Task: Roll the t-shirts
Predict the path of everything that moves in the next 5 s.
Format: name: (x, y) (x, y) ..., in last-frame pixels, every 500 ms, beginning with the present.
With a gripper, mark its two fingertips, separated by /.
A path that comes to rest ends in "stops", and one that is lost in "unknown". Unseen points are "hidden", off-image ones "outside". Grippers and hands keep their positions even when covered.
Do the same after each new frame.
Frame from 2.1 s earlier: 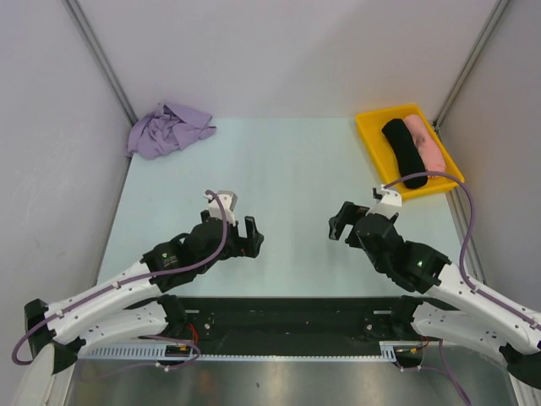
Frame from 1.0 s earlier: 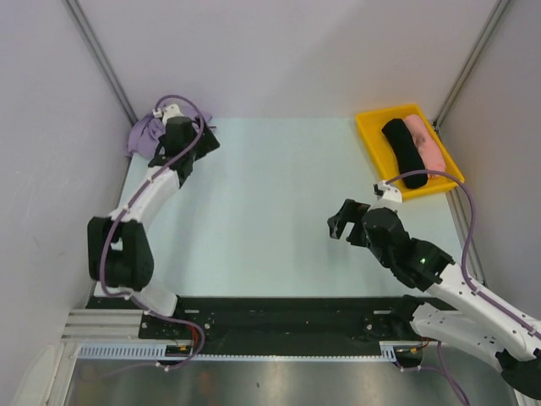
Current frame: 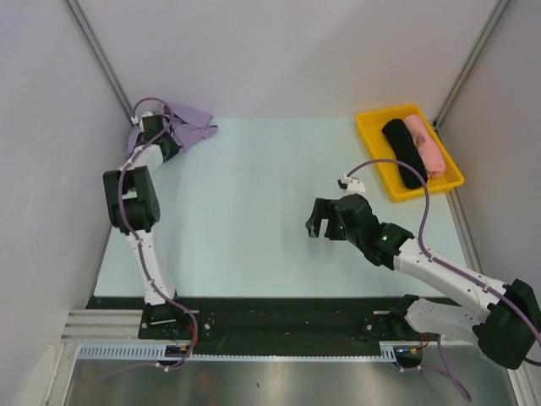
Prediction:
purple t-shirt: (169, 131) (205, 174) (241, 217) (249, 227) (247, 222) (235, 198) (232, 195) (228, 191) (231, 189) (267, 190) (275, 178)
robot's left gripper: (177, 150)/(177, 150) (223, 160)/(223, 160) (224, 185)/(224, 185) (224, 185)/(224, 185) (221, 181)/(221, 181) (215, 125)/(215, 125) (235, 135)/(235, 135) (226, 140)/(226, 140) (207, 142)/(207, 142) (208, 145)/(208, 145) (206, 149)/(206, 149)
robot's right gripper: (308, 224)/(335, 224) (303, 220)/(330, 221) (286, 238)/(311, 237) (252, 275)/(276, 267) (276, 247)/(276, 247) (310, 153)/(310, 153) (272, 204)/(291, 201) (249, 222)/(269, 214) (281, 193)/(281, 193) (335, 147)/(335, 147) (367, 108)/(367, 108)

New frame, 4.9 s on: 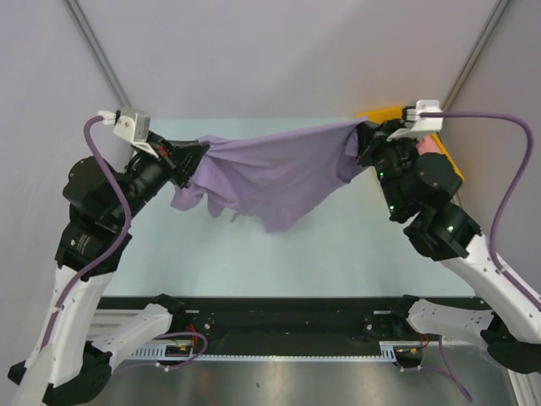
purple t-shirt: (270, 173) (289, 193) (300, 205) (300, 205) (300, 205) (304, 201) (311, 198) (299, 180) (285, 160) (301, 133) (292, 158)
robot's left gripper: (207, 141)/(207, 141) (226, 165)/(236, 165) (209, 209)/(224, 204) (214, 223)/(227, 217) (214, 223)/(226, 217) (213, 229)/(226, 223) (208, 225)/(219, 218) (213, 219)/(227, 211) (217, 177)/(217, 177) (173, 106)/(173, 106) (195, 227)/(209, 218)
robot's right gripper: (361, 120)/(361, 120) (337, 99)/(337, 99) (350, 166)/(367, 171) (353, 219)/(368, 226) (352, 222)/(363, 227) (367, 206)/(367, 206) (385, 195)/(385, 195) (385, 180)/(385, 180) (384, 140)/(384, 140) (425, 95)/(425, 95) (372, 195)/(372, 195)

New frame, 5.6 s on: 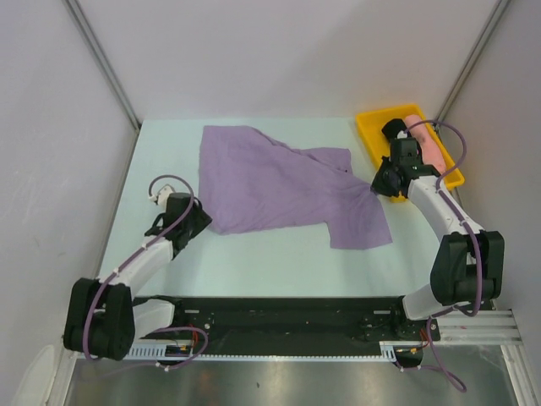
purple t-shirt: (283, 186) (283, 186) (283, 187) (279, 190) (270, 195) (270, 194) (267, 189) (270, 198) (258, 127) (254, 103) (266, 170)
robot's left gripper: (196, 227)/(208, 217) (200, 225)/(214, 216) (203, 226)/(210, 221) (178, 234)/(178, 234) (172, 242)/(172, 242) (170, 239)/(170, 239) (143, 206)/(143, 206) (91, 158)/(91, 158) (123, 57)/(123, 57) (91, 75)/(91, 75) (164, 213)/(164, 213)
robot's right gripper: (374, 190)/(374, 190) (372, 188)/(372, 188) (370, 190)/(370, 190) (370, 212)/(370, 212) (358, 239)/(377, 247) (363, 231)/(370, 235) (383, 185)/(383, 185) (433, 131)/(433, 131) (373, 54)/(373, 54) (394, 49)/(394, 49) (348, 183)/(348, 183)

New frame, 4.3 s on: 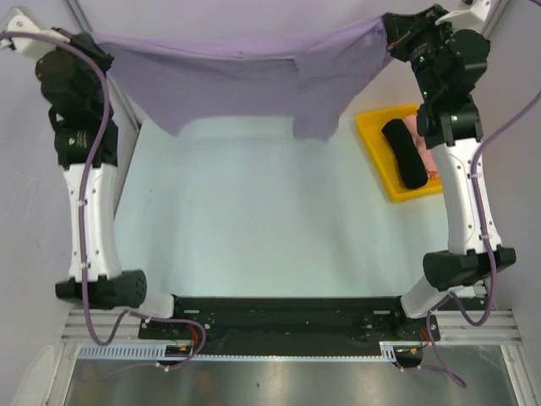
purple t-shirt: (249, 78) (261, 145) (266, 173) (265, 173) (265, 173) (265, 173) (265, 176) (263, 182) (261, 181) (260, 176) (259, 172)
robot's left gripper: (86, 32)/(86, 32) (149, 176)/(149, 176) (159, 218)/(159, 218) (159, 219)/(159, 219) (159, 219)/(159, 219) (158, 218)/(158, 218) (152, 220)/(152, 220) (150, 234)/(150, 234) (158, 224)/(158, 224) (161, 207)/(161, 207) (157, 200)/(157, 200)
robot's right gripper: (388, 15)/(388, 15) (360, 144)/(360, 144) (350, 202)/(360, 206) (367, 228)/(373, 232) (356, 221)/(363, 225) (356, 220)/(356, 220) (368, 224)/(368, 224) (350, 254)/(350, 254) (335, 191)/(335, 191) (330, 166)/(330, 166) (333, 156)/(333, 156)

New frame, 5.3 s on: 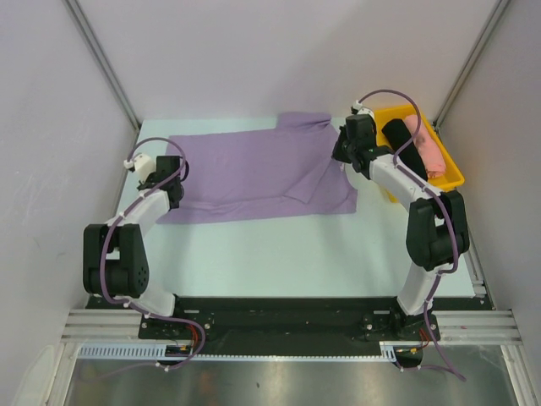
robot's left gripper: (157, 198)/(157, 198) (153, 197)/(153, 197) (158, 192)/(158, 192) (156, 192)/(156, 192) (153, 198)/(163, 189) (147, 211)/(159, 197) (153, 232)/(164, 218) stops
robot's right gripper: (335, 152)/(335, 152) (336, 147)/(336, 147) (335, 141)/(335, 141) (341, 142)/(341, 142) (336, 142)/(341, 144) (347, 169)/(357, 173) (348, 197)/(356, 202) (347, 198)/(353, 201) (346, 201)/(352, 203) (354, 184)/(354, 184) (358, 199)/(359, 199)

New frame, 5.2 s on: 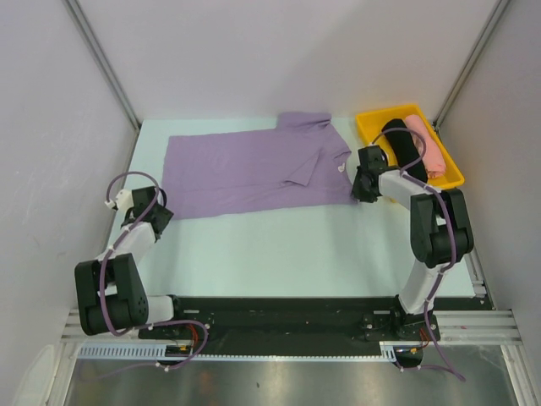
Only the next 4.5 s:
purple t-shirt: (257, 168) (257, 168) (257, 168) (258, 170) (264, 183) (270, 196) (270, 204) (270, 209) stops
robot's left gripper: (154, 231)/(164, 217) (156, 225)/(164, 212) (158, 221)/(165, 210) (162, 214)/(164, 210) (156, 217)/(156, 217) (151, 247)/(151, 247) (143, 251)/(160, 229) (163, 223)/(186, 210) (167, 224)/(190, 212) (171, 222)/(193, 210)
robot's right gripper: (355, 197)/(361, 199) (348, 203)/(361, 210) (348, 198)/(358, 205) (349, 197)/(356, 202) (358, 203)/(358, 203) (371, 235)/(371, 235) (362, 239)/(378, 249) (322, 231)/(331, 235) (316, 227)/(319, 228) (303, 209)/(304, 209)

